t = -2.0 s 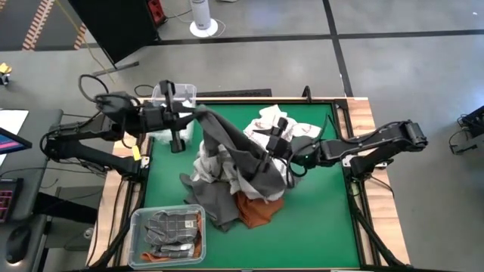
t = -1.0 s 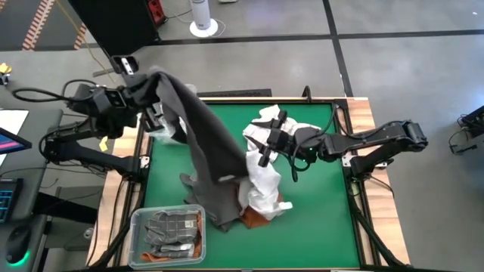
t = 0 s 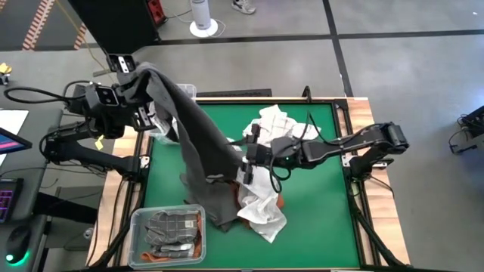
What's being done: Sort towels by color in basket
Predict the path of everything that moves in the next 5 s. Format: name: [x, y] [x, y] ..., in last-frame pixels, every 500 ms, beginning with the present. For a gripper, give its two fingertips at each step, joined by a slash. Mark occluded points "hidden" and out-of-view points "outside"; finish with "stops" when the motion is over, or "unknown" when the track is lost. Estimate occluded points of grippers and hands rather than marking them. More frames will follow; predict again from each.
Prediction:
dark gray towel: [192, 130] [192, 129] [190, 133] [215, 145] [240, 153] [248, 144] [251, 138] [244, 135] [210, 161] [179, 196] [180, 217]
robot's left gripper: [146, 70]/[146, 70] [149, 74]/[149, 74] [149, 77]/[149, 77] [204, 120]/[204, 120] [224, 142]/[222, 153] [240, 140]/[235, 158] [243, 136]/[239, 154] [241, 133]/[241, 134] [199, 134]/[199, 134] [148, 182]/[148, 182] [150, 224]/[149, 225]
robot's right gripper: [224, 156]/[227, 142] [215, 144]/[219, 132] [215, 132]/[216, 131] [224, 133]/[224, 133] [229, 133]/[229, 133] [231, 131]/[231, 130] [227, 139]/[227, 138] [227, 145]/[227, 133] [256, 138]/[258, 115] [261, 134]/[268, 118] [260, 134]/[269, 121]

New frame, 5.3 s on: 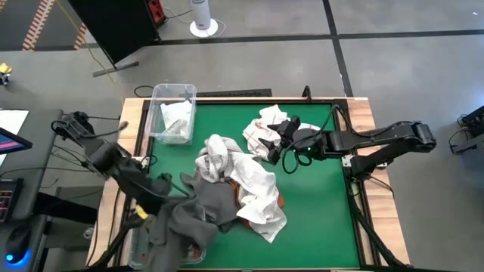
dark gray towel: [180, 230] [176, 230] [172, 230] [168, 230] [167, 231] [167, 232] [166, 232] [165, 233] [164, 228] [161, 224] [159, 221]
large clear plastic basket: [167, 236] [167, 236] [167, 236] [167, 236] [167, 236] [166, 235] [166, 234] [166, 233] [164, 231] [161, 228] [160, 226]
robot's left gripper: [170, 218]/[169, 219] [167, 234]/[167, 234] [165, 235]/[164, 235] [168, 236]/[168, 236] [169, 229]/[169, 229] [172, 227]/[163, 229] [169, 221]/[158, 225] [176, 237]/[166, 242] [177, 237]/[169, 242] [174, 231]/[167, 235] [169, 238]/[162, 242]
robot's right gripper: [258, 139]/[267, 127] [254, 153]/[264, 142] [245, 160]/[255, 149] [244, 172]/[253, 159] stops

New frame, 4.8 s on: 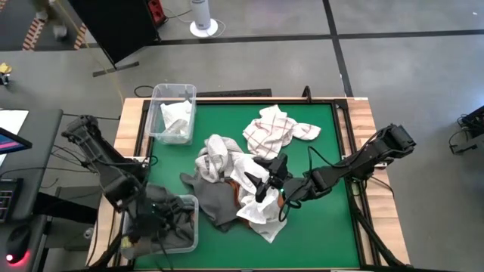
light gray striped towel: [216, 158] [216, 158] [216, 158] [216, 158] [216, 158] [216, 158] [216, 158] [216, 158] [216, 157] [216, 155] [201, 139]
robot's left gripper: [173, 231]/[166, 235] [166, 239]/[158, 244] [167, 239]/[160, 243] [172, 228]/[165, 234] [195, 188]/[194, 197] [212, 186]/[211, 194] [204, 168]/[204, 177] [205, 160]/[207, 169] [198, 154]/[199, 162] [188, 150]/[190, 159] [185, 148]/[187, 157]
robot's right gripper: [245, 173]/[254, 160] [245, 173]/[254, 161] [245, 173]/[254, 161] [245, 172]/[254, 160] [245, 169]/[254, 158] [242, 171]/[252, 160] [237, 166]/[246, 152] [231, 162]/[237, 148] [218, 165]/[219, 152] [223, 158]/[223, 157] [203, 127]/[203, 126]

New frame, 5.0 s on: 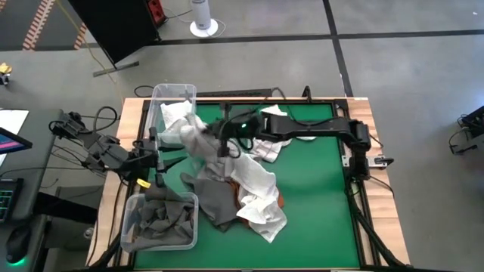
light gray striped towel: [201, 139] [189, 118] [176, 115] [178, 119] [189, 126] [197, 134] [206, 147] [198, 147] [190, 134] [168, 113] [163, 110]
robot's left gripper: [185, 148]/[187, 157] [196, 170]/[196, 179] [198, 161]/[199, 169] [182, 150]/[183, 158] [177, 133]/[181, 142] [179, 121]/[189, 135] [199, 129]/[204, 147] [198, 125]/[202, 136] [190, 122]/[191, 123] [163, 100]/[164, 100] [161, 98]/[161, 98]
robot's right gripper: [203, 127]/[203, 126] [194, 93]/[194, 92] [178, 95]/[178, 94] [181, 97]/[181, 96] [192, 107]/[192, 106] [187, 119]/[187, 118] [185, 122]/[184, 121] [185, 130]/[184, 126] [195, 123]/[195, 107] [221, 123]/[225, 108] [229, 138]/[232, 125]

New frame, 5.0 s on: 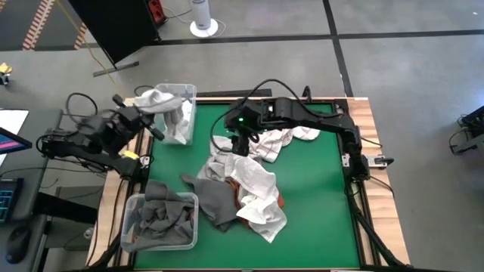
light gray striped towel: [163, 110] [161, 111] [163, 113] [166, 115] [161, 107] [169, 112] [171, 117] [172, 119] stops
robot's left gripper: [161, 98]/[161, 98] [158, 99]/[159, 99] [162, 102]/[163, 102] [164, 104]/[165, 105] [158, 93]/[159, 93] [172, 96]/[172, 97] [170, 110]/[171, 111] [172, 120]/[174, 124] [166, 110]/[170, 119] [174, 106]/[178, 116] [176, 127]/[180, 134]
robot's right gripper: [229, 138]/[232, 125] [235, 137]/[239, 124] [249, 144]/[255, 131] [257, 143]/[265, 134] [259, 160]/[265, 149] [258, 176]/[263, 163] [259, 182]/[263, 169] [260, 185]/[263, 172] [260, 184]/[263, 171] [259, 183]/[263, 170] [261, 188]/[264, 175]

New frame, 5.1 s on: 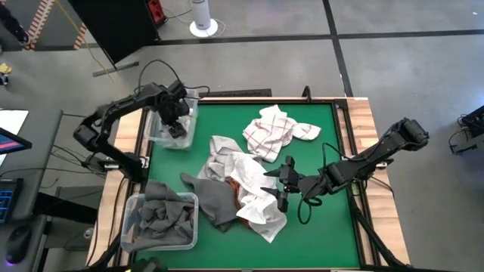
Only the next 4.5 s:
white towel: [258, 196] [258, 196] [257, 196] [255, 192] [252, 184] [254, 184] [255, 180] [220, 141] [167, 98] [155, 92]
robot's left gripper: [173, 126]/[178, 133] [169, 106]/[174, 115] [179, 122]/[181, 133] [202, 145]/[199, 158] [224, 148]/[222, 161] [243, 146]/[241, 161] [248, 148]/[247, 152] [208, 117]/[208, 118] [144, 70]/[144, 70] [162, 81]/[162, 81]
robot's right gripper: [261, 188]/[264, 174] [260, 171]/[264, 160] [251, 179]/[253, 173] [236, 159]/[236, 159] [231, 148]/[231, 148] [231, 146]/[231, 145] [231, 152]/[231, 148] [250, 150]/[252, 137] [239, 161]/[242, 149] [238, 163]/[241, 151]

